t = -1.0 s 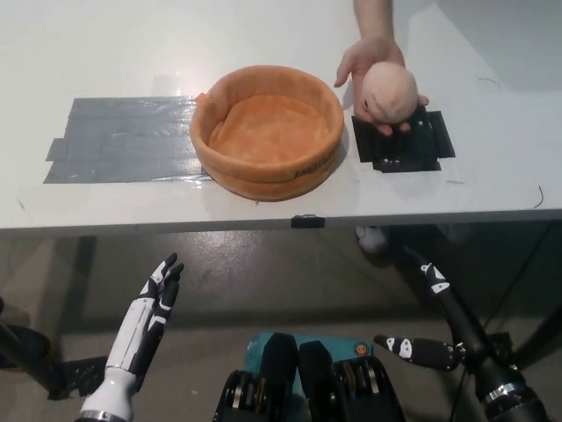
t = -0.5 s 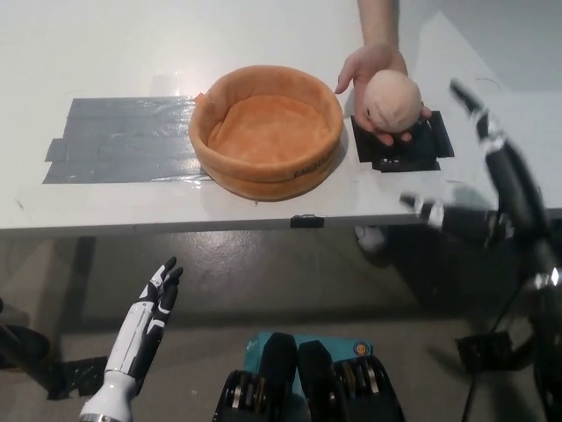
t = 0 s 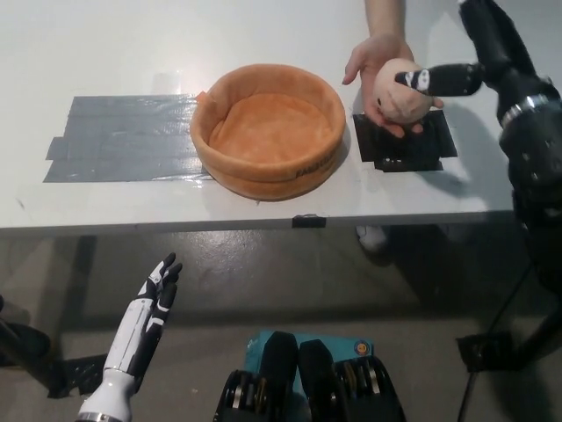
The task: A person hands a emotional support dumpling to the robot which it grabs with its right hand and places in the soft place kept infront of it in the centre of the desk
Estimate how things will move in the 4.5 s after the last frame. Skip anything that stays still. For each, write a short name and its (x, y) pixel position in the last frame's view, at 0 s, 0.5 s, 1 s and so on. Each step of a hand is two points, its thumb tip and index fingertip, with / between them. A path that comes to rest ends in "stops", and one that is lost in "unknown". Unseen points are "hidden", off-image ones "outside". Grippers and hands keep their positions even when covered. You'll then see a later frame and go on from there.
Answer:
beige plush dumpling: (403, 91) (407, 84) (410, 92) (411, 97) (407, 80) hidden (279, 48) (263, 90) (275, 148) (275, 148)
left robot hand: (162, 270)/(173, 255) (162, 266)/(173, 251) (162, 261)/(174, 246) (162, 255)/(174, 240) (162, 252)/(174, 237) (163, 251)/(174, 236) (163, 251)/(175, 236) (164, 246)/(177, 231) stops
right robot hand: (396, 77)/(442, 0) (367, 90)/(392, 0) (381, 121)/(394, 42) (392, 124)/(405, 57) (379, 72)/(400, 37) (329, 10)/(348, 3) (251, 57)/(261, 16) (240, 107)/(249, 41) (232, 98)/(240, 0) (282, 107)/(324, 0)
human hand: (344, 83)/(401, 135) (348, 76)/(381, 126) (353, 78)/(374, 128) (355, 81)/(368, 144) (348, 69)/(365, 131) outside outside outside outside outside

